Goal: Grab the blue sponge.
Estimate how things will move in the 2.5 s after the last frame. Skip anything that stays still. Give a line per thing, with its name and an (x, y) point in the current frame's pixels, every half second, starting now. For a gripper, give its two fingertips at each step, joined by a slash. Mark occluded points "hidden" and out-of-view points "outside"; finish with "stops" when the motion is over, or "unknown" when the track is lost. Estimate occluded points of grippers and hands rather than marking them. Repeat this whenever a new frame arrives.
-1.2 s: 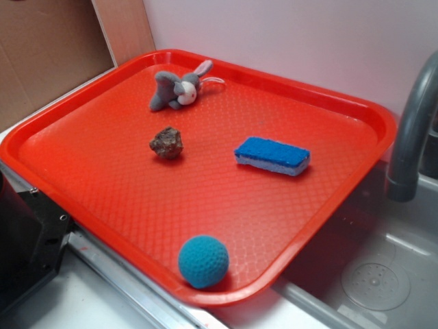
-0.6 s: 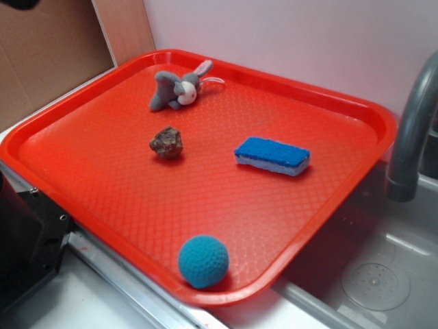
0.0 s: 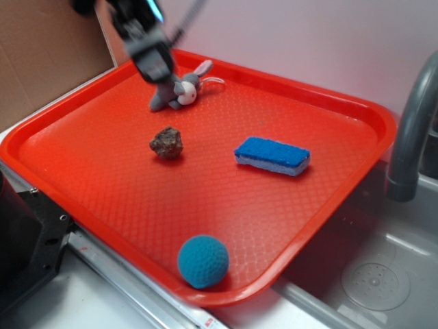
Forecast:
blue sponge: (272, 156) (272, 156) (272, 156) (273, 156) (248, 136) (170, 78)
robot's right gripper: (157, 29)/(168, 64) (241, 80)/(236, 123) (278, 116)/(268, 154) (293, 149)/(282, 177) (269, 142)/(263, 168) (175, 76)/(187, 99)

